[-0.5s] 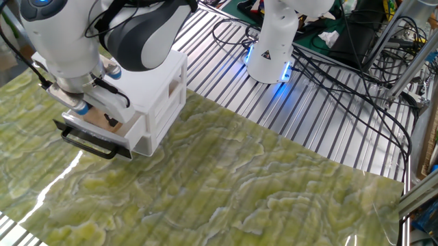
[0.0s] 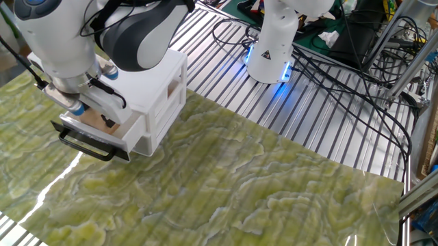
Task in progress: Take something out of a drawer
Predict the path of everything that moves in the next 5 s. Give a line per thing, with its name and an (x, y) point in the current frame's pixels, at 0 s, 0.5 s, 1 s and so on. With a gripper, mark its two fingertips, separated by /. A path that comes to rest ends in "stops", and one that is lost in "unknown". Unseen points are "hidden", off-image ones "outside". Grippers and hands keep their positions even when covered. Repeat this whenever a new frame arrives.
wooden block: (101, 122) (100, 119) (100, 116) (102, 113) (118, 108) (136, 106) (143, 108) (148, 109) (150, 109) (155, 110) (169, 119)
gripper: (91, 112)/(109, 123) (88, 111)/(106, 122) (88, 104)/(107, 116) (97, 97)/(116, 111) (114, 90)/(132, 104) (130, 90)/(147, 105) (139, 93)/(155, 108) (143, 94)/(158, 110) (142, 94)/(159, 108) (142, 95)/(161, 107) (158, 101)/(177, 113)

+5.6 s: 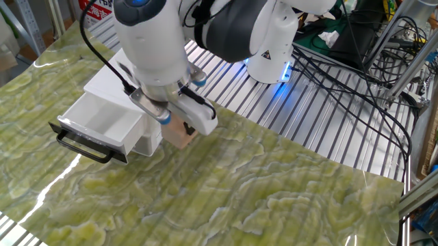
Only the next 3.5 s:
wooden block: (179, 131) (184, 143) (188, 154) (188, 161) (188, 165) (188, 169) (188, 172) (189, 174)
gripper: (170, 117)/(188, 130) (176, 127)/(193, 141) (181, 140)/(198, 153) (181, 148)/(197, 160) (181, 152)/(197, 164) (181, 157)/(198, 169) (182, 160)/(198, 172) (183, 162)/(198, 174)

